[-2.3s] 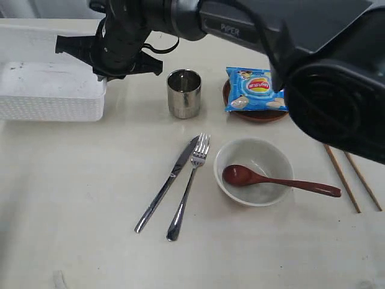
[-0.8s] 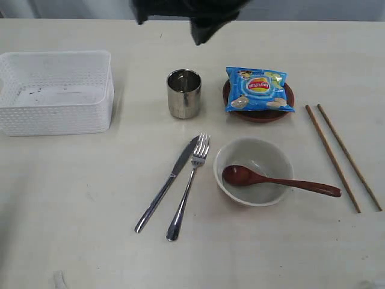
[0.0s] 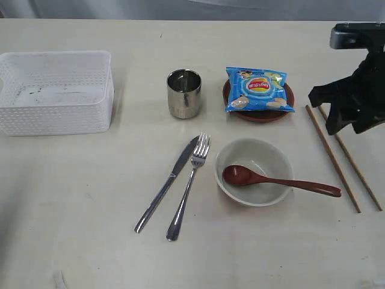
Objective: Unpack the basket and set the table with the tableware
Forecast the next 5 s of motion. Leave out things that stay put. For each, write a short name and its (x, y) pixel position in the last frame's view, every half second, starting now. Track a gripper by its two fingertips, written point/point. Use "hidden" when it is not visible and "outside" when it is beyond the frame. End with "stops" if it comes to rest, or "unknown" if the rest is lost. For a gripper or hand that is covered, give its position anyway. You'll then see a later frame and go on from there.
wooden chopstick: (333, 159) (333, 159) (333, 162) (323, 170) (306, 179) (289, 188) (259, 185) (246, 180) stops
robot's right gripper: (328, 128)/(355, 127) (318, 145)/(340, 141) (321, 153)/(325, 153) (332, 159)/(336, 158) (344, 130)/(349, 130) (283, 159)/(289, 160) (252, 171)/(257, 171) (242, 166)/(247, 166) (229, 145)/(259, 144) (195, 176)/(196, 176) (166, 198)/(166, 198)

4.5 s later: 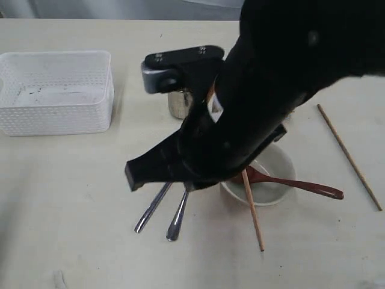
steel table knife: (168, 184) (168, 184) (168, 184) (168, 184) (168, 184) (168, 184) (158, 181) (146, 179) stops
robot's right gripper: (191, 181)/(191, 181) (167, 199)/(167, 199) (190, 191)/(190, 191) (174, 188)/(174, 188) (159, 192)/(184, 185) (147, 200)/(172, 194) (149, 200)/(170, 197) (149, 196)/(156, 195) (137, 192)/(144, 193) (139, 194)/(147, 194) (154, 184)/(181, 182)

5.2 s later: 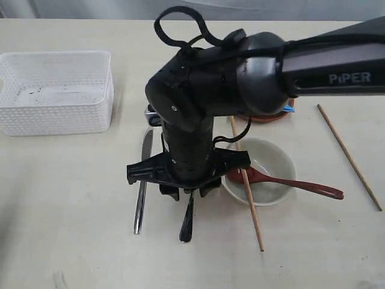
wooden chopstick: (350, 158) (350, 158) (350, 158) (350, 158) (350, 158) (350, 158) (350, 158) (350, 158) (350, 157) (350, 156) (330, 159)
steel fork: (194, 187) (188, 184) (165, 172) (159, 176) stops
robot's right gripper: (177, 194)/(203, 191) (181, 192)/(202, 190) (163, 175)/(167, 175) (158, 179)/(161, 179) (148, 179)/(172, 179) (166, 137)/(196, 133) (340, 104)/(363, 102) (350, 157)/(381, 155) (339, 163)/(363, 154) (349, 159)/(351, 158) (346, 136)/(349, 136)

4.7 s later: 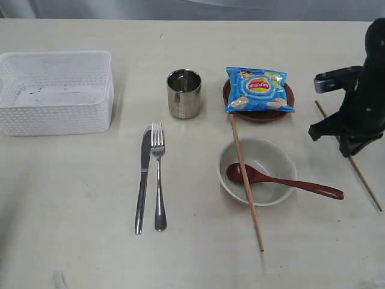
wooden chopstick: (349, 156) (318, 162) (287, 168) (261, 172) (260, 171) (259, 169) (260, 173) (261, 177) (262, 179) (258, 179) (257, 178)
robot's right gripper: (345, 155)/(348, 154) (339, 136)/(342, 136) (277, 155)/(280, 155) (256, 162)/(259, 162) (256, 163)/(259, 163) (255, 163)/(258, 164) (256, 169)/(259, 169) (258, 172)/(261, 172) (258, 173)/(261, 173) (256, 170)/(260, 170) (244, 163)/(267, 164)

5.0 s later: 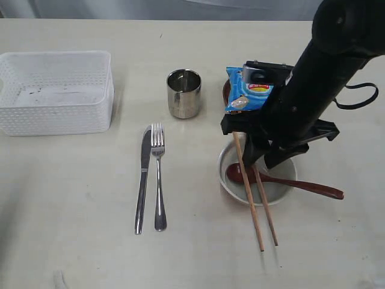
robot's right gripper: (244, 163)/(267, 164) (224, 166)/(261, 159) (228, 165)/(264, 157) (231, 176)/(266, 165) (232, 182)/(267, 171) (234, 181)/(265, 172) (239, 180)/(260, 173) (239, 180)/(260, 173) (239, 180)/(260, 173) (239, 180)/(260, 173) (245, 178)/(254, 175)

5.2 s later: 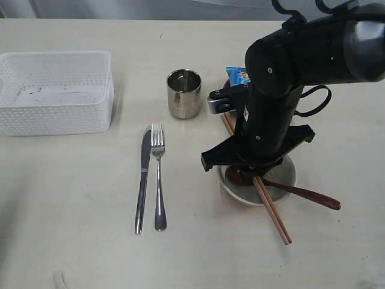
robot's right gripper: (245, 178)/(254, 175) (243, 178)/(256, 174) (238, 178)/(266, 169) (237, 149)/(265, 141) (270, 92)/(270, 92) outside outside outside outside outside outside

